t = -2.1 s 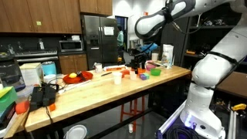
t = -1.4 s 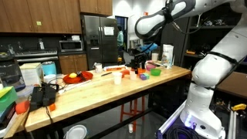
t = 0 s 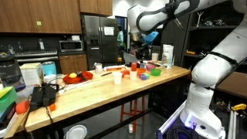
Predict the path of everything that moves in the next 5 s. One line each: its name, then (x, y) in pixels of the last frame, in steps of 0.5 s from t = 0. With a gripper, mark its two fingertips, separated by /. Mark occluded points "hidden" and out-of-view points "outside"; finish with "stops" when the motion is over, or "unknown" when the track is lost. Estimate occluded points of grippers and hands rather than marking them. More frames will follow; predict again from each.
gripper: (146, 57)/(142, 63) (146, 35)/(143, 41) (133, 40)/(129, 44) (130, 49)/(126, 50) (126, 51)/(121, 52) (121, 54)/(116, 54) (131, 54)/(127, 53) (137, 50)/(132, 50) (134, 52)/(130, 52) (129, 59)/(126, 58) (124, 64)/(123, 63)

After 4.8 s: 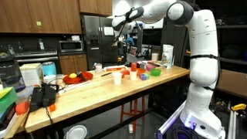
gripper: (126, 62)/(124, 62) (122, 67)/(120, 67) (119, 72)/(117, 70) (119, 74)/(116, 72) (120, 75)/(117, 74) (121, 75)/(119, 74) (121, 73)/(121, 73) (122, 71)/(121, 71) (127, 61)/(124, 60) (129, 58)/(123, 56) (129, 59)/(120, 57)

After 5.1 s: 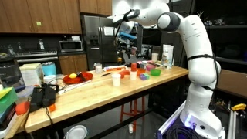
gripper: (130, 58)/(120, 57) (132, 55)/(121, 54) (132, 54)/(121, 54) (131, 52)/(120, 53) (129, 52)/(120, 54) (129, 54)/(123, 56) (129, 60)/(127, 63) (130, 62)/(131, 65) (131, 59)/(134, 62) (130, 58)/(132, 60) (133, 60)/(137, 61)

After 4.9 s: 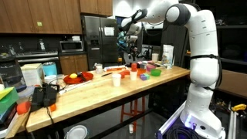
red cylinder block: (134, 68) (134, 68) (134, 68) (134, 68) (134, 68) (134, 68) (133, 68) (132, 67) (130, 67) stops
gripper: (131, 59)/(134, 61) (135, 61)/(140, 61) (131, 61)/(137, 62) (130, 62)/(137, 64) (130, 67)/(138, 67) (130, 67)/(138, 68) (131, 68)/(136, 68) (134, 68)/(136, 68) (136, 68)/(136, 68) (135, 67)/(138, 67) (133, 66)/(140, 66)

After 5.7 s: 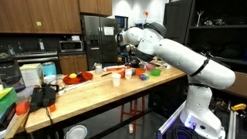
gripper: (132, 67)/(139, 67) (131, 67)/(139, 67) (131, 67)/(139, 67) (132, 68)/(139, 67) (143, 69)/(150, 67) (151, 70)/(159, 66) (159, 64)/(166, 59) (159, 63)/(166, 57) (161, 55)/(168, 48) (152, 59)/(159, 54) (149, 68)/(156, 64)

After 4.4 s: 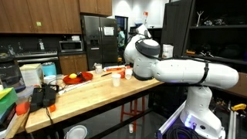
green bowl: hidden hidden hidden (156, 72) (157, 73) hidden hidden hidden hidden (146, 65) (146, 67)
gripper: (154, 58)/(160, 52) (150, 66)/(156, 62) (146, 72)/(153, 69) (147, 74)/(151, 73) (152, 74)/(153, 74) (158, 67)/(158, 67) (156, 57)/(157, 57) (149, 53)/(149, 53) (144, 53)/(145, 53) (144, 64)/(144, 63) (144, 71)/(144, 71)

